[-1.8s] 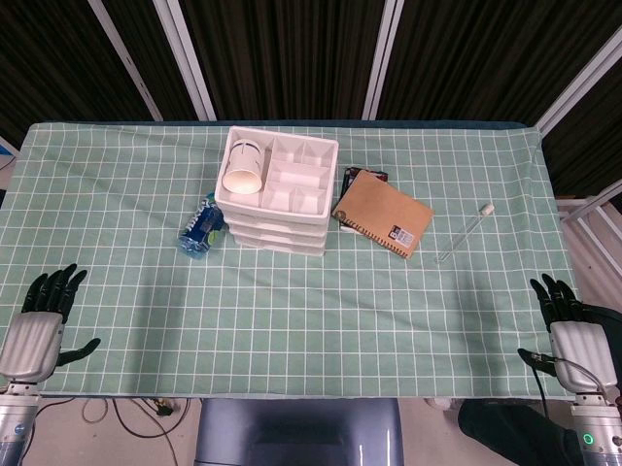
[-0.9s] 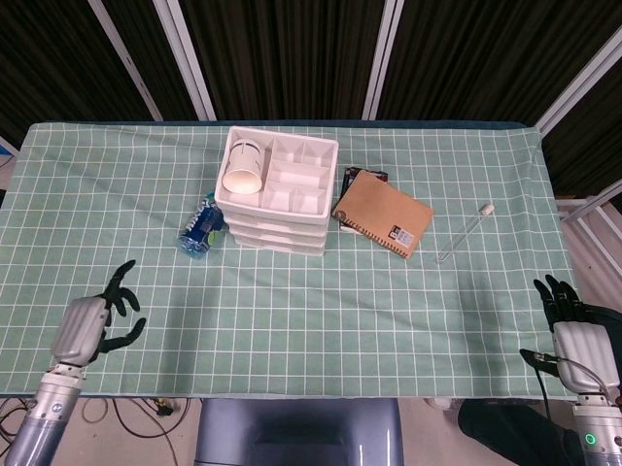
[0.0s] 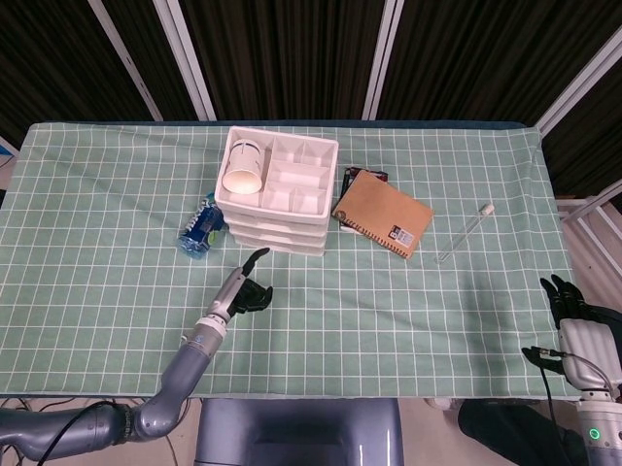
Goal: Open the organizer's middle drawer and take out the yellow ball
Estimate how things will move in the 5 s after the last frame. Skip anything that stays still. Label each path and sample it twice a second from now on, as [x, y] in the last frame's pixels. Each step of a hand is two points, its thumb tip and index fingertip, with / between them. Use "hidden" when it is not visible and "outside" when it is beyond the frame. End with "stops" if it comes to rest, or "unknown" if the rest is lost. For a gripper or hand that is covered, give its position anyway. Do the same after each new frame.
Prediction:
clear plastic drawer: [280, 211] [280, 211] [280, 211] [281, 211] [281, 215] [282, 219] [282, 221] [282, 221] [282, 221] [280, 231] [278, 246]
left robot hand: [271, 288]/[268, 249] [286, 280]/[283, 245] [290, 270]/[288, 239] [292, 268]/[292, 240] [292, 270]/[294, 244] [291, 276]/[295, 250] [284, 285]/[291, 258] [274, 288]/[285, 256] [270, 275]/[282, 244] [268, 271]/[277, 251] [263, 282]/[272, 266]

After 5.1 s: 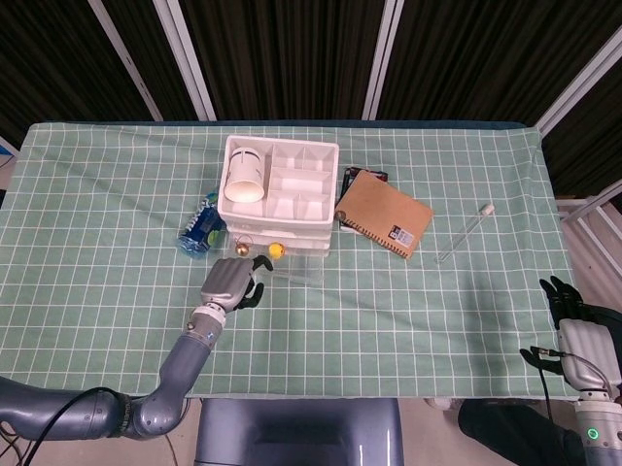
yellow ball: [276, 250] [274, 261] [273, 267] [273, 267] [273, 267] [273, 267] [273, 268] [271, 271] [272, 273] [276, 265] [259, 276]
clear plastic drawer: [277, 249] [276, 259] stops
small gold bell: [242, 249] [239, 260] [238, 266] hidden hidden hidden hidden hidden hidden hidden hidden
left robot hand: [261, 284]/[271, 269] [256, 296]/[266, 282] [254, 305]/[263, 284] [262, 309]/[276, 271] [258, 275]/[282, 247] [269, 279]/[292, 256] [267, 276]/[287, 254] [265, 276]/[285, 260] [266, 277]/[283, 263] [269, 271]/[287, 254] [251, 283]/[269, 263]

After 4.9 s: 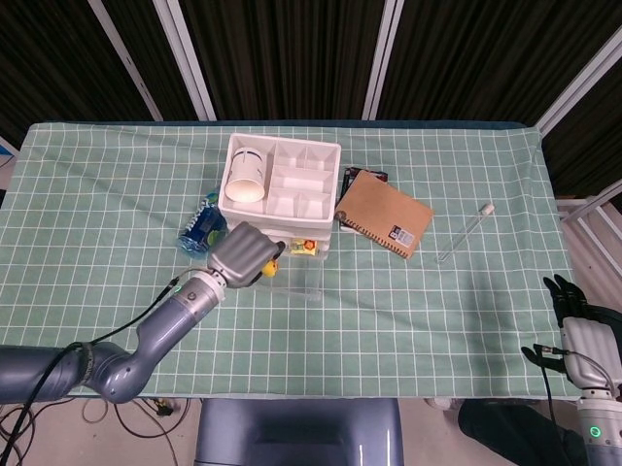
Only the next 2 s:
yellow ball: [269, 267] [220, 312] [221, 326] [218, 332] [217, 331]
left robot hand: [260, 274]/[279, 254] [211, 318]/[228, 299] [213, 332]/[232, 314] [209, 341]/[230, 316] [199, 327]/[218, 288]

